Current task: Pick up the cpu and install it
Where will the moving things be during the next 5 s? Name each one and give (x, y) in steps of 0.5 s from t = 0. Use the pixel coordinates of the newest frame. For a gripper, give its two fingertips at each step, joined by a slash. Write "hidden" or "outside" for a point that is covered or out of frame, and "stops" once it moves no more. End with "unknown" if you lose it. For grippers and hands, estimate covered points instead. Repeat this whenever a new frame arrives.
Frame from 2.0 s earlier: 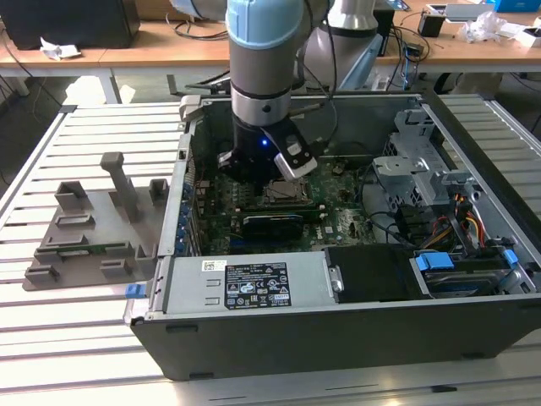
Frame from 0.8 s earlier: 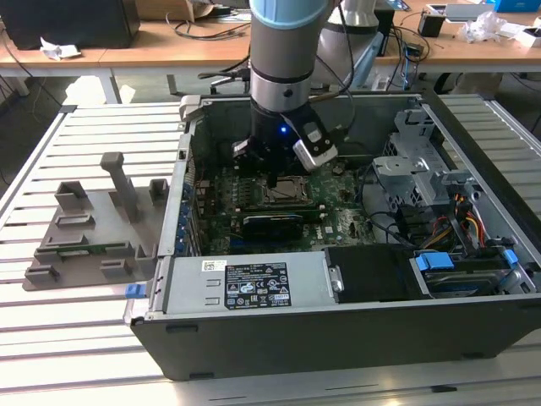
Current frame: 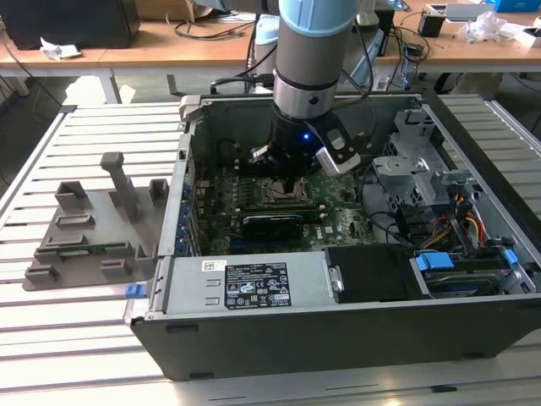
gripper: (291, 191)/(291, 191) (287, 193)/(287, 193) (282, 197)/(282, 197) (279, 202)/(279, 202) (277, 204)/(276, 204) (271, 206)/(271, 206) (265, 205)/(265, 205) stops

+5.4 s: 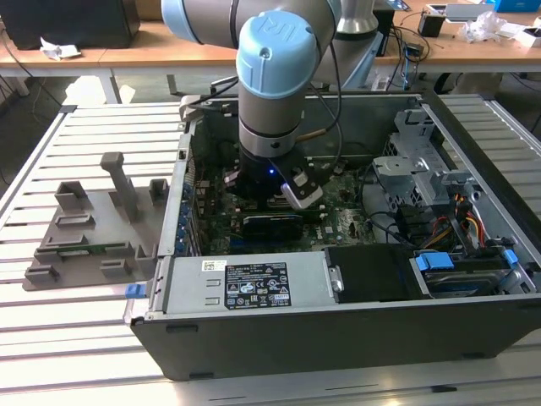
gripper: (265, 205)/(264, 205) (264, 202)/(263, 202) (263, 203)/(263, 203) (264, 202)/(263, 202) (266, 191)/(265, 191) (275, 184)/(275, 184) (290, 181)/(289, 181) (291, 181)/(290, 181) (292, 187)/(292, 187) (294, 179)/(293, 179) (294, 172)/(294, 172)

